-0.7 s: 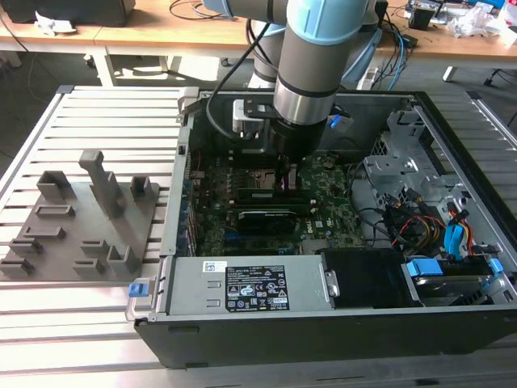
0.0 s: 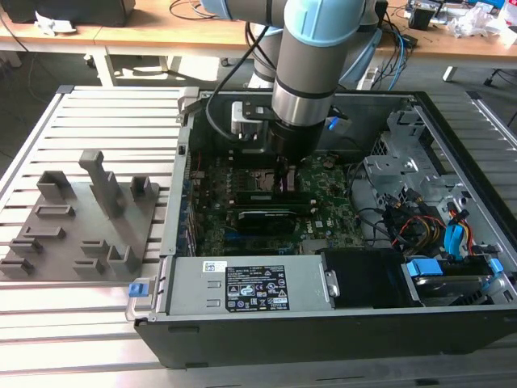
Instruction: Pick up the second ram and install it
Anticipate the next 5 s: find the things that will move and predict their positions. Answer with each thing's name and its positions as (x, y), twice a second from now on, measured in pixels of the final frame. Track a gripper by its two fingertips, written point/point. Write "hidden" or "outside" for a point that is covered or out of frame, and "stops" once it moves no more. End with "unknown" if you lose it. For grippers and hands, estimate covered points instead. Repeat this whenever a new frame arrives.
gripper: (276, 202)/(276, 204) (276, 202)/(276, 204) (276, 203)/(276, 205) (276, 204)/(276, 205) (276, 205)/(276, 206) (275, 206)/(276, 208) (275, 204)/(276, 209) (277, 191)/(277, 196) (278, 185)/(278, 185) (278, 185)/(278, 185) (286, 185)/(286, 185)

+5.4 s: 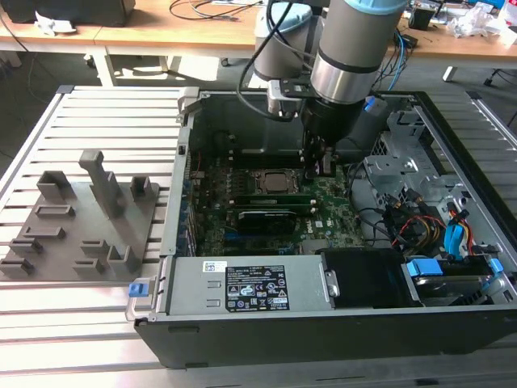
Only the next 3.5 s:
gripper: (305, 189)/(305, 189) (306, 194)/(307, 194) (305, 202)/(305, 202) (302, 200)/(302, 200) (278, 201)/(278, 201) (257, 202)/(257, 203) (258, 199)/(258, 200) (276, 197)/(276, 197)

